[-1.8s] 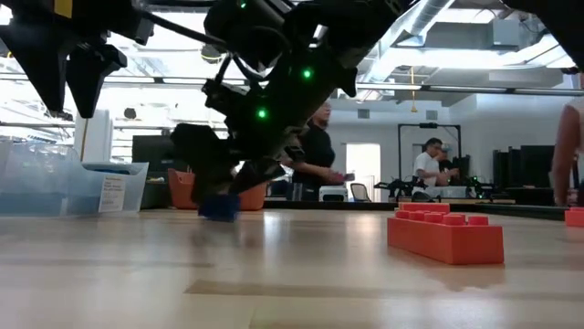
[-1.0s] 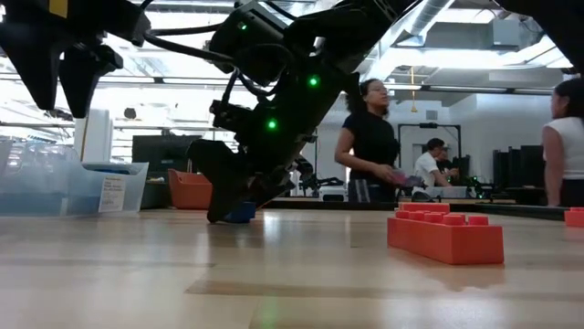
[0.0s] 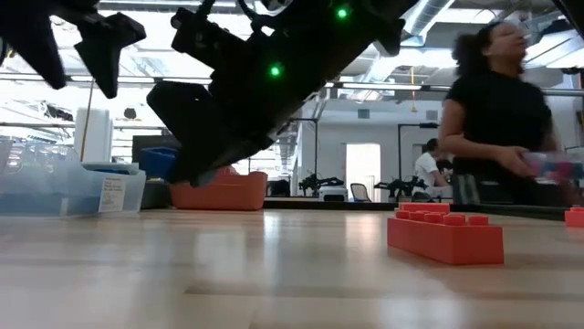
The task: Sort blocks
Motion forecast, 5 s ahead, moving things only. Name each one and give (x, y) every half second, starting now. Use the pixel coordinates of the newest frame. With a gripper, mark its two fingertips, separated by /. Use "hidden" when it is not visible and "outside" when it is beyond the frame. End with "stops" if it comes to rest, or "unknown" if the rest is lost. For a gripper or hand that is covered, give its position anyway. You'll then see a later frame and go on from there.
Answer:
blue toy brick: (177, 166) (163, 126) (149, 87) (104, 101) (58, 138) (53, 176) (53, 183) stops
long red toy brick: (445, 239) (445, 239) (445, 239) (445, 239) (445, 239) (445, 239) (445, 239) (445, 239) (445, 239) (412, 228) (345, 154)
robot's left gripper: (112, 95)/(65, 87) (141, 85)/(104, 77) (144, 81)/(104, 73) (120, 89)/(101, 87) (45, 127)/(30, 130) (62, 123)/(26, 130) (85, 109)/(55, 107) (79, 110)/(48, 106) (74, 110)/(41, 104) (131, 101)/(96, 104) (200, 65)/(170, 82)
robot's right gripper: (176, 177)/(191, 171) (141, 123)/(161, 123) (119, 72)/(141, 76) (133, 105)/(165, 105) (171, 143)/(199, 138) (229, 144)/(253, 140) (404, 162)/(429, 162) (406, 204)/(441, 206) (407, 245)/(440, 243) (401, 234)/(410, 228) (317, 156)/(324, 153)

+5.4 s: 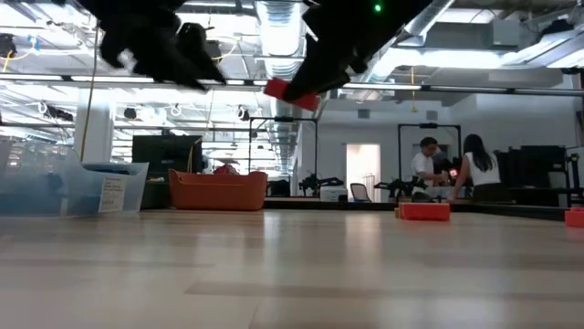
long red toy brick: (291, 94) (268, 68) (250, 47) (249, 46) (236, 89) (219, 143) (222, 175) hidden hidden hidden hidden
red toy brick: (424, 212) (424, 212) (424, 212) (424, 212) (424, 212) (424, 212) (424, 212) (424, 212) (424, 212) (424, 212) (403, 212)
robot's left gripper: (223, 83)/(204, 92) (242, 20)/(237, 6) (250, 27)/(241, 10) (261, 31)/(258, 25) (254, 68)/(255, 66) (227, 138)/(232, 137) (228, 177)/(236, 179) (242, 139)/(250, 140) (246, 131)/(246, 129) (224, 129)/(223, 125) (229, 125)/(228, 121)
robot's right gripper: (286, 100)/(292, 99) (253, 80)/(259, 82) (244, 47)/(250, 51) (243, 43)/(249, 48) (273, 66)/(287, 73) (243, 141)/(261, 143) (256, 184)/(270, 177) (329, 175)/(337, 166) (411, 191)/(412, 183) (436, 206)/(433, 198) (423, 220)/(416, 214)

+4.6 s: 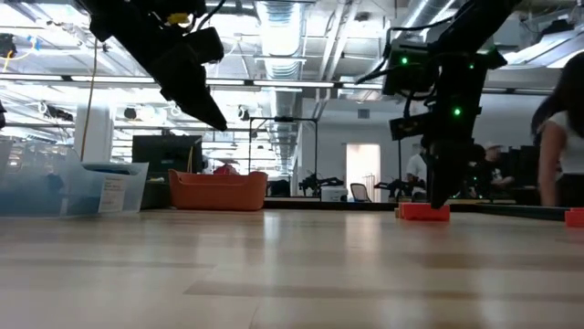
red toy brick: (424, 212) (398, 212) (356, 169) (315, 125) (292, 97) (282, 80) (271, 62) (272, 65) (274, 63) (273, 77) (271, 84)
robot's left gripper: (224, 127)/(223, 123) (229, 124)/(228, 121) (228, 125)/(227, 122) (235, 131)/(227, 128) (255, 107)/(244, 98) (273, 85)/(268, 75) (270, 86)/(265, 79) (271, 84)/(265, 75) (275, 72)/(271, 61) (273, 68)/(272, 64) (270, 83)/(269, 79)
robot's right gripper: (434, 209)/(430, 201) (416, 217)/(409, 212) (398, 209)/(397, 208) (343, 149)/(343, 151) (285, 74)/(287, 77) (284, 72)/(286, 75) (281, 66)/(283, 69) (281, 69)/(283, 72) (281, 65)/(283, 68) (291, 75)/(294, 80) (361, 125)/(367, 123)

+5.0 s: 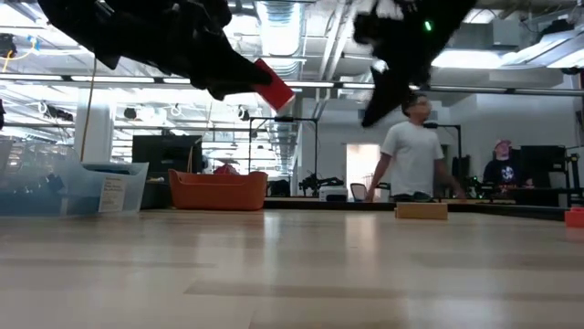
red toy brick: (271, 84) (240, 135) (221, 176) hidden hidden hidden hidden hidden hidden hidden hidden
dark red block: hidden hidden hidden hidden hidden hidden hidden hidden (494, 169) (337, 87) (272, 43)
robot's left gripper: (270, 83)/(269, 79) (242, 132)/(246, 133) (212, 179)/(216, 180) (226, 166)/(233, 169) (223, 130)/(230, 130) (236, 95)/(240, 91) (238, 94)/(240, 90) (236, 96)/(238, 93) (245, 93)/(237, 79) (244, 65)/(228, 49) (243, 69)/(229, 54)
robot's right gripper: (361, 125)/(367, 123) (359, 136)/(366, 138) (371, 132)/(376, 132) (387, 84)/(391, 90) outside outside outside outside (429, 133)/(435, 134) (295, 74)/(304, 76) (233, 8)/(242, 13)

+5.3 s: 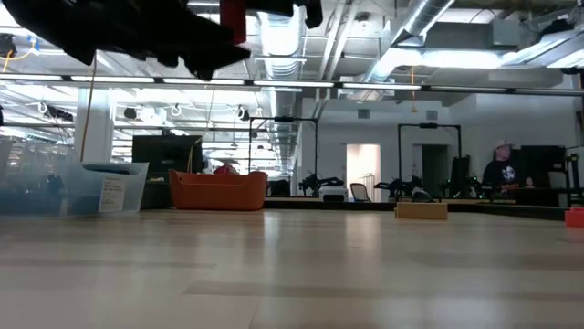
dark red block: (233, 17) (231, 32) (230, 46) hidden hidden hidden hidden hidden hidden hidden hidden
wooden block: (422, 211) (422, 211) (422, 211) (422, 211) (422, 211) (422, 211) (422, 211) (422, 211) (422, 211) (410, 197) (396, 180)
robot's left gripper: (246, 54)/(232, 38) (248, 5)/outside (250, 51)/(248, 45) (197, 121)/(201, 122) (140, 143)/(148, 147) (178, 132)/(186, 132) (235, 97)/(238, 93) (221, 114)/(221, 115) (206, 118)/(205, 118) (204, 120)/(202, 121) (201, 123)/(199, 124)
robot's right gripper: outside outside outside/(239, 11) (249, 38)/(268, 52) (266, 27)/(284, 41) (335, 107)/(348, 101) (379, 157)/(385, 148) (399, 169)/(402, 165) (423, 208)/(424, 203) (427, 217)/(427, 213) (422, 214)/(422, 212)

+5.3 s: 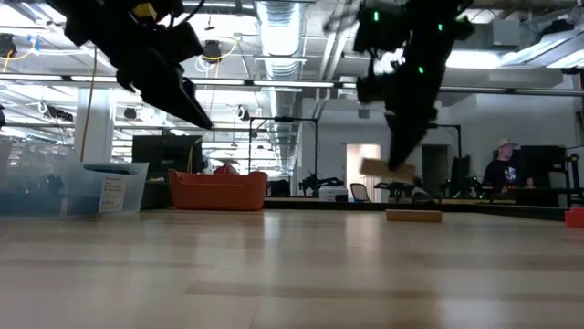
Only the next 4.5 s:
wooden block: (388, 170) (326, 133) (282, 114) (272, 118) (256, 130) (232, 147) hidden hidden hidden hidden
robot's left gripper: (208, 125)/(202, 124) (249, 126)/(243, 123) (272, 141)/(265, 139) (277, 130)/(273, 128) (276, 128)/(274, 127) (183, 136)/(178, 133) outside outside outside (115, 77)/(100, 74)
robot's right gripper: (393, 172)/(393, 172) (326, 113)/(327, 114) (285, 120)/(287, 119) (276, 121)/(278, 121) (278, 119)/(281, 118) (348, 134)/(351, 129) (382, 148)/(384, 139) (376, 146)/(379, 139) (418, 151)/(418, 140) (428, 174)/(433, 168)

